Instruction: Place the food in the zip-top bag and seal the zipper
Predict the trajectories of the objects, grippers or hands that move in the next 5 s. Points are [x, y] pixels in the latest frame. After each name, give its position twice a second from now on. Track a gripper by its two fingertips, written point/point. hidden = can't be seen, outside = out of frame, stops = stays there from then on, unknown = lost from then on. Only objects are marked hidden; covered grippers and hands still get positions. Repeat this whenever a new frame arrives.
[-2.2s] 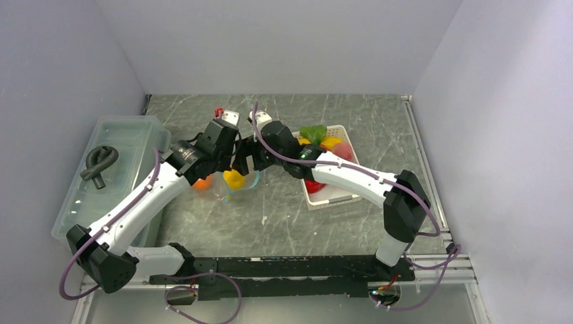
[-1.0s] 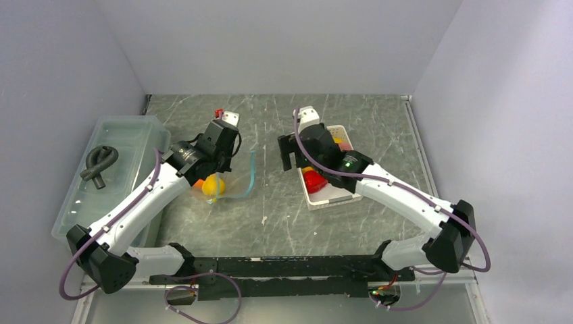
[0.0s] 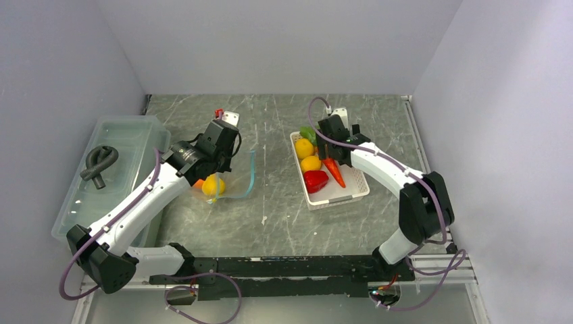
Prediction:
pink peach: hidden [342, 152] [342, 153] hidden [311, 142] [286, 156] [262, 164] [243, 168] [238, 166] [229, 183] [229, 183]
robot's right gripper: [329, 152]/[353, 149] [330, 151]/[353, 149] [335, 150]/[350, 149] [333, 141]/[349, 141] [315, 139]/[331, 137] [283, 157]/[296, 149] [258, 171]/[269, 161] [242, 171]/[253, 161] [235, 167]/[251, 156] [234, 163]/[254, 151] [259, 158]/[281, 145]

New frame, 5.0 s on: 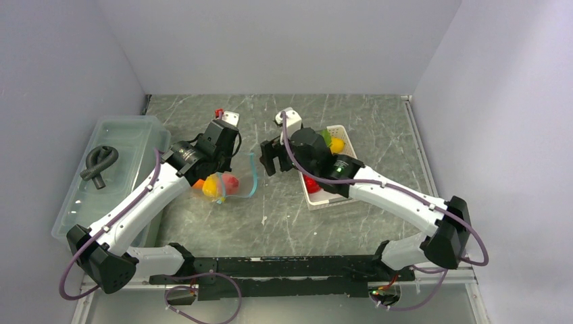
yellow lemon: hidden [311, 165] [311, 165] [311, 165] [311, 165] [311, 165] [311, 165] [314, 164] [316, 158] [310, 152] [282, 162]
robot's right gripper: [261, 158]/[283, 146] [292, 156]/[314, 146] [311, 159]/[334, 153] [311, 164]/[331, 161] [304, 159]/[324, 157] [302, 163]/[322, 160] [302, 162]/[322, 160] [305, 164]/[324, 162] [307, 158]/[326, 156] [301, 147]/[321, 145] [268, 160]/[285, 152]

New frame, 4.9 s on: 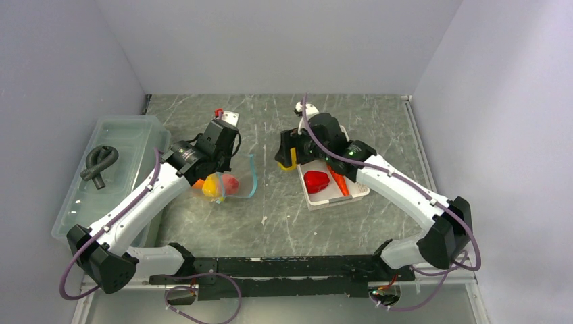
yellow lemon: [287, 160] [263, 167] [251, 172] [242, 169] [238, 170] [246, 175] [245, 184] stops
robot's right gripper: [277, 156]/[295, 150] [252, 167]/[268, 157] [239, 171]/[255, 163] [229, 167]/[246, 162] [227, 158]/[246, 156] [225, 158]/[247, 155] [237, 161]/[258, 157] [250, 174]/[267, 170] [262, 183]/[272, 182] [258, 185]/[265, 185] [256, 186]/[263, 187]

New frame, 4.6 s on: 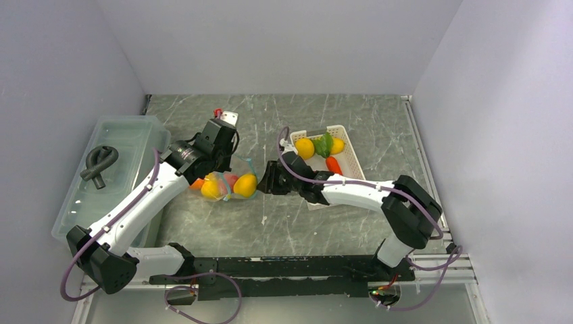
clear zip-top bag with blue zipper: [225, 179] [224, 179] [224, 179] [225, 180] [224, 179] [224, 179] [224, 180] [228, 179] [235, 177] [244, 174] [253, 173]
small orange tangerine: [198, 183] [198, 183] [198, 183] [198, 183] [197, 183] [198, 183] [198, 183] [204, 183] [212, 183] [225, 182] [252, 183]
yellow pear-like fruit: [211, 188] [211, 188] [210, 188] [211, 188] [210, 189] [211, 189] [212, 190] [217, 190] [225, 190] [235, 189] [248, 193]
pink peach: [230, 183] [229, 183] [228, 183] [230, 183] [229, 180] [230, 179] [231, 178] [234, 176] [239, 174] [247, 171] [263, 167]
yellow lemon: [245, 185] [243, 186] [241, 186] [243, 188] [241, 188] [240, 188] [239, 188] [240, 188] [242, 189] [247, 188] [263, 189]
robot's left gripper: [222, 161]/[222, 161] [222, 161]/[222, 161] [223, 161]/[223, 161] [223, 162]/[223, 162] [223, 161]/[223, 161] [223, 162]/[223, 162] [223, 161]/[223, 161] [223, 161]/[223, 161] [224, 161]/[224, 161] [227, 162]/[227, 162] [236, 166]/[236, 166]
robot's right gripper: [258, 187]/[265, 187] [255, 186]/[262, 186] [250, 184]/[257, 184] [249, 177]/[256, 178] [249, 179]/[256, 180] [248, 180]/[255, 181] [250, 183]/[256, 183] [250, 187]/[250, 187] [255, 184]/[255, 184] [263, 174]/[263, 174] [266, 154]/[266, 154]

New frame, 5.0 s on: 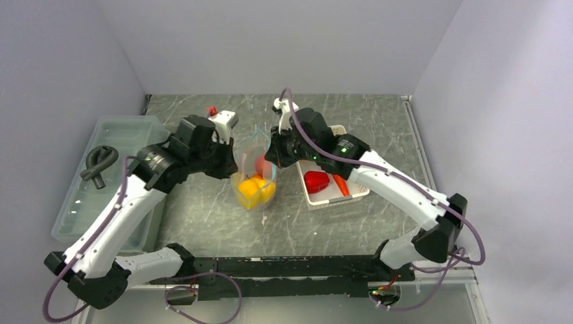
clear zip-top bag with blue zipper: [254, 173] [260, 179] [259, 179] [259, 172] [258, 174] [249, 174] [244, 176] [240, 177] [243, 176] [244, 171] [241, 167]
small orange tangerine: [254, 183] [256, 183] [255, 177] [251, 176] [248, 179] [241, 180] [237, 179] [234, 179] [235, 178] [236, 173] [233, 172]
yellow pear-like fruit: [249, 193] [251, 198] [250, 192] [250, 190] [251, 196] [235, 194] [229, 193] [224, 192] [225, 191] [228, 188] [226, 186]
pink peach: [265, 166] [267, 171] [266, 167] [265, 163] [262, 165] [253, 169] [253, 172] [253, 174] [253, 171] [255, 167] [252, 164]
yellow lemon: [264, 189] [265, 197] [267, 190] [267, 183] [264, 186] [253, 189] [248, 190] [244, 191] [246, 190] [248, 186] [245, 182]
robot's left gripper: [237, 169]/[237, 169] [246, 172]/[246, 172] [247, 169]/[247, 169] [244, 153]/[244, 153] [241, 167]/[241, 167] [235, 155]/[235, 155] [230, 158]/[230, 158] [231, 158]/[231, 158] [231, 157]/[231, 157] [230, 152]/[230, 152] [225, 152]/[225, 152]
robot's right gripper: [267, 157]/[267, 156] [277, 171]/[277, 170] [270, 165]/[270, 165] [272, 153]/[272, 153] [273, 166]/[273, 166] [270, 164]/[270, 164] [264, 167]/[267, 166] [265, 157]/[282, 151] [300, 146]/[325, 143] [311, 152]/[333, 152] [304, 143]/[324, 145]

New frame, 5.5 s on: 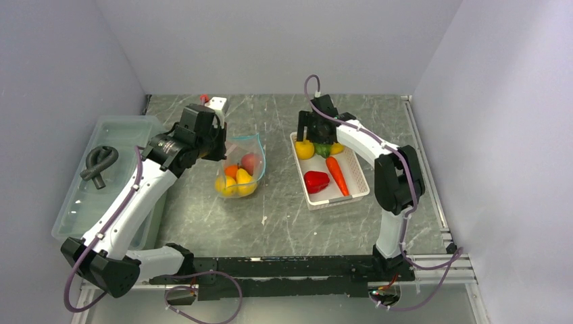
round yellow-orange citrus: [304, 149] [304, 150] [305, 149] [309, 143] [302, 137] [272, 142] [252, 153] [246, 162] [243, 169] [242, 175] [242, 176]
robot's right gripper: [299, 139]/[319, 142] [297, 144]/[315, 146] [298, 144]/[313, 145] [304, 136]/[320, 137] [296, 128]/[313, 128] [267, 139]/[282, 133] [245, 152]/[259, 143] [235, 158]/[250, 150] [232, 159]/[254, 148] [237, 150]/[260, 137] [272, 142]/[296, 132]

